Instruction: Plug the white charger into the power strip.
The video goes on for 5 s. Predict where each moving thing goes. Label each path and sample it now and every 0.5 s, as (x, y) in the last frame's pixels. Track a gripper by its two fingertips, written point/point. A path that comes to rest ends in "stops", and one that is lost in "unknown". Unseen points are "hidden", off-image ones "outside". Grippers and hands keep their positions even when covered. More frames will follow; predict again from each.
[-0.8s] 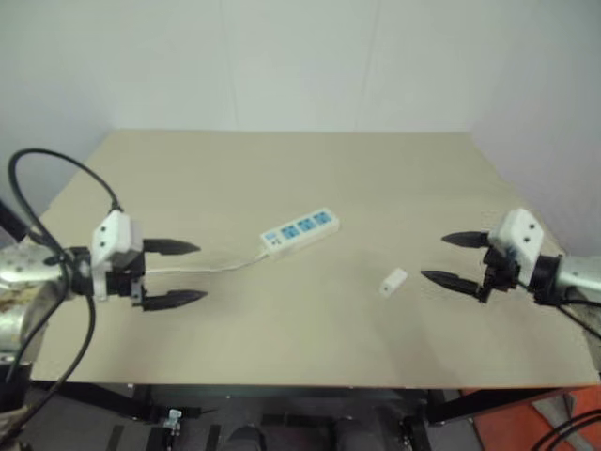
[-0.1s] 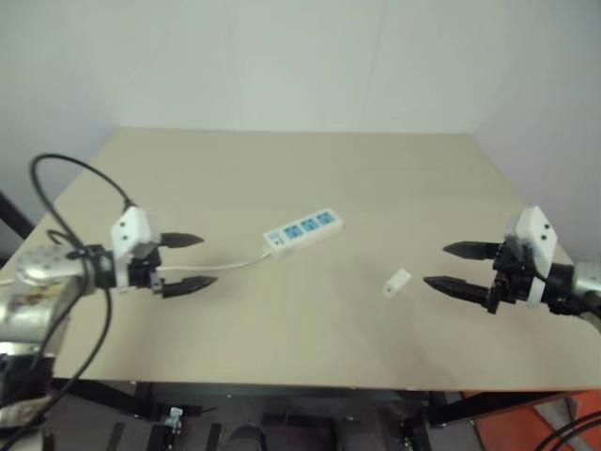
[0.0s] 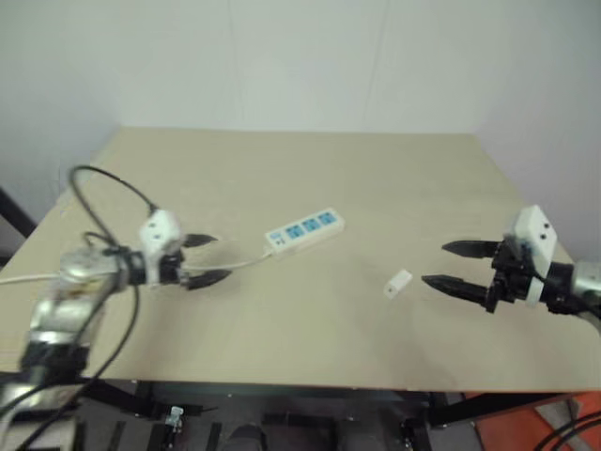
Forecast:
white power strip with blue sockets: (302, 232) (302, 232) (300, 244) (297, 256) (299, 259) (308, 269) (311, 295) (310, 315) (312, 318) (312, 321) (319, 321)
white charger: (397, 284) (397, 284) (397, 284) (397, 284) (397, 284) (397, 284) (397, 284) (397, 284) (397, 284) hidden (319, 241)
left gripper: (218, 239)/(232, 272) (262, 248)/(271, 258) (261, 248)/(275, 265) (260, 249)/(279, 272) (270, 252)/(289, 278) (281, 262)/(298, 289) (283, 280)/(292, 313) (283, 295)/(285, 333) (285, 298)/(288, 336) (285, 300)/(287, 338) (292, 300)/(294, 337)
right gripper: (441, 247)/(421, 277) (439, 241)/(419, 274) (438, 240)/(417, 273) (437, 238)/(415, 272) (434, 237)/(411, 271) (422, 237)/(403, 273) (409, 248)/(401, 287) (393, 262)/(401, 301) (375, 272)/(395, 305) (378, 276)/(395, 296) (338, 248)/(341, 263)

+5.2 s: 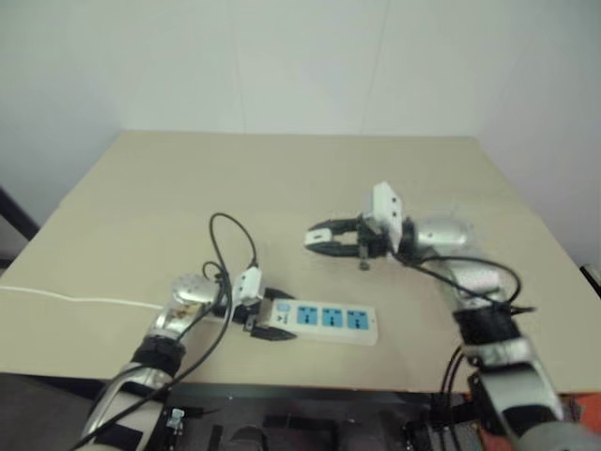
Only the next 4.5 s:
white charger: (319, 241) (307, 258) (305, 277) (306, 287) (303, 290) (315, 296) (308, 299) stops
left gripper: (296, 299)/(298, 336) (298, 294)/(301, 331) (297, 294)/(300, 331) (297, 295)/(300, 332) (297, 295)/(300, 332) (300, 296)/(302, 334) (295, 297)/(299, 334) (295, 298)/(299, 335) (291, 294)/(293, 332) (273, 277)/(271, 319)
right gripper: (307, 229)/(304, 246) (296, 243)/(291, 258) (294, 264)/(290, 278) (296, 273)/(291, 288) (294, 277)/(288, 292) (305, 283)/(301, 300) (299, 286)/(295, 302) (299, 287)/(295, 308) (308, 289)/(303, 330) (325, 288)/(325, 324)

